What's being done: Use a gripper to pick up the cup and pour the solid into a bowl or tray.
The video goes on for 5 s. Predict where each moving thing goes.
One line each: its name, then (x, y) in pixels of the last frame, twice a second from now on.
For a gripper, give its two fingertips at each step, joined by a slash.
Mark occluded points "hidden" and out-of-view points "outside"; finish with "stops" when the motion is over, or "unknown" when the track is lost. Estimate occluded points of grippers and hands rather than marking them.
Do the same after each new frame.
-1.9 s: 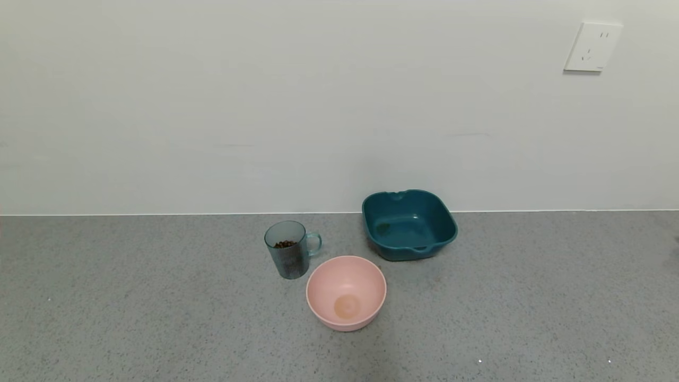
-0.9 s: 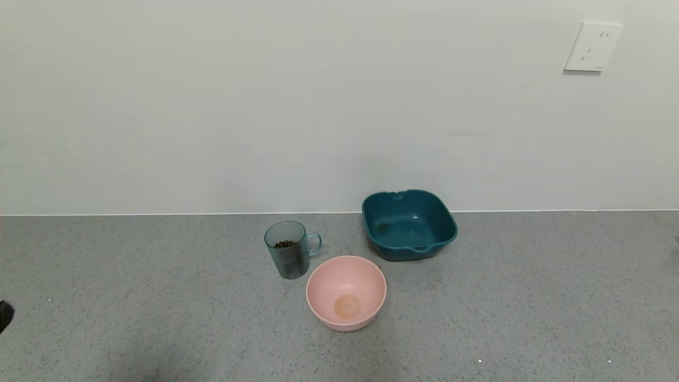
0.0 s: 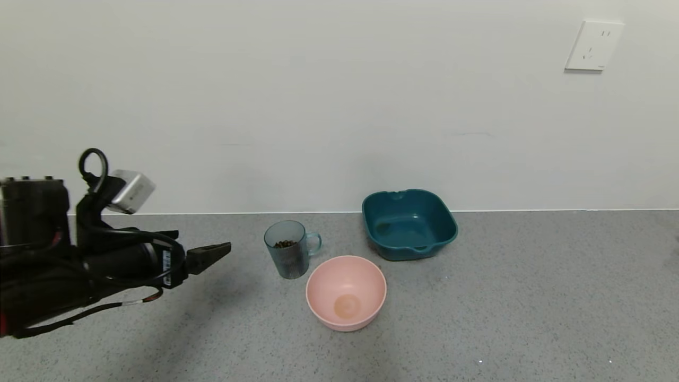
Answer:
translucent blue cup: (289, 249) (289, 249) (289, 249) (289, 249) (289, 249) (289, 249) (289, 249) (289, 249) (284, 243) (272, 220) (273, 214)
brown coffee beans: (290, 259) (290, 259) (290, 259) (290, 259) (290, 259) (290, 259) (290, 259) (290, 259) (284, 253) (272, 231) (273, 225)
robot's left gripper: (169, 233)/(221, 243) (223, 262)/(264, 278) (245, 265)/(282, 281) (260, 262)/(296, 275) (270, 256)/(305, 268) (272, 250)/(307, 261) (273, 249)/(308, 259) (277, 250)/(303, 257) (272, 244)/(298, 251) (253, 223)/(285, 230) (254, 214)/(288, 226)

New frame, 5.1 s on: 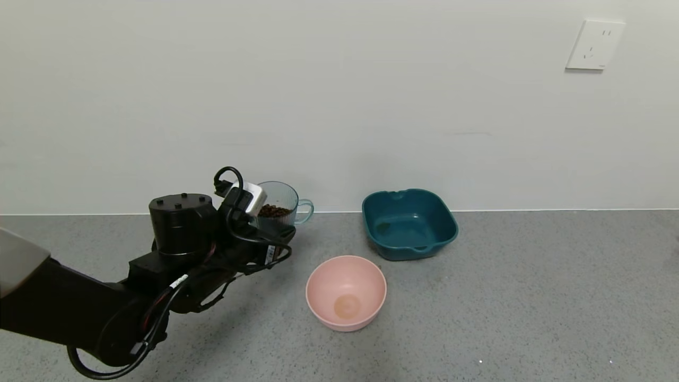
translucent blue cup: (274, 213) (282, 223) (288, 231) (291, 236) (293, 237) (294, 241) (297, 248) (302, 255) (298, 256) stops
brown coffee beans: (273, 224) (278, 232) (282, 239) (284, 243) (285, 244) (287, 247) (293, 255) (301, 262) (300, 264) (299, 265) (307, 265)
robot's left gripper: (255, 216)/(289, 229) (260, 216)/(292, 236) (265, 223)/(293, 250) (270, 224)/(294, 254) (272, 222)/(291, 254) (277, 223)/(291, 257) (284, 226)/(292, 261) (290, 232)/(294, 267) (287, 232)/(288, 267) (285, 232)/(284, 267) (291, 228)/(288, 263)

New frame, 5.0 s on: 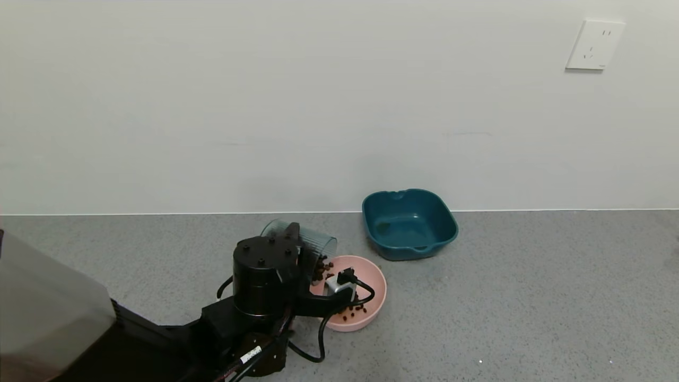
translucent blue cup: (297, 251) (300, 253) (301, 254) (301, 254) (301, 255) (298, 253) (294, 250) (292, 250) (301, 236) (298, 212) (281, 205)
brown coffee beans: (307, 265) (326, 283) (332, 289) (337, 295) (342, 300) (344, 303) stops
robot's left gripper: (291, 228)/(288, 263) (294, 230)/(290, 264) (294, 230)/(290, 265) (296, 231)/(291, 266) (295, 231)/(290, 266) (294, 231)/(290, 266) (287, 225)/(285, 261) (277, 230)/(287, 265) (280, 221)/(304, 251) (270, 209)/(309, 229) (260, 198)/(298, 216)

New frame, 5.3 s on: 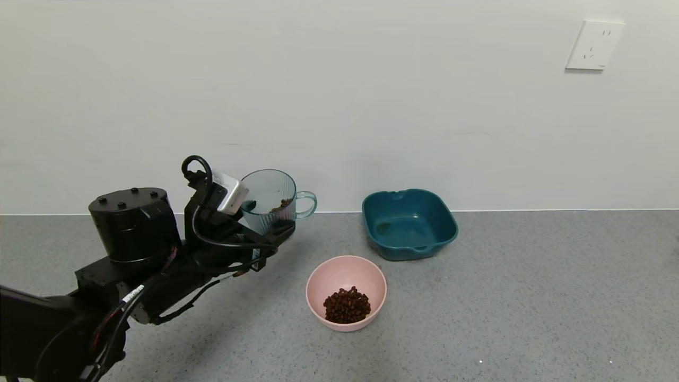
translucent blue cup: (267, 206) (250, 210) (263, 213) (274, 220) (281, 231) (283, 241) stops
robot's left gripper: (252, 206)/(286, 222) (239, 211)/(270, 223) (252, 213)/(280, 223) (262, 222)/(288, 232) (269, 233)/(293, 243) (271, 242)/(294, 250) (268, 241)/(296, 250) (264, 242)/(296, 251) (244, 233)/(281, 242) (169, 200)/(224, 209) (56, 185)/(141, 196)

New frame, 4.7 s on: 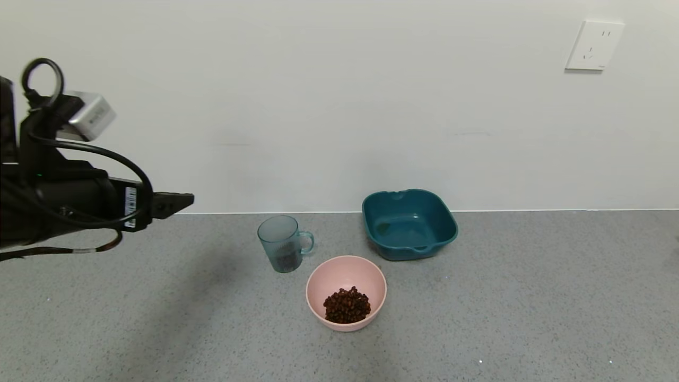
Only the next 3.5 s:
robot's left gripper: (115, 183)/(185, 193) (24, 196)/(116, 207) outside outside outside outside outside outside

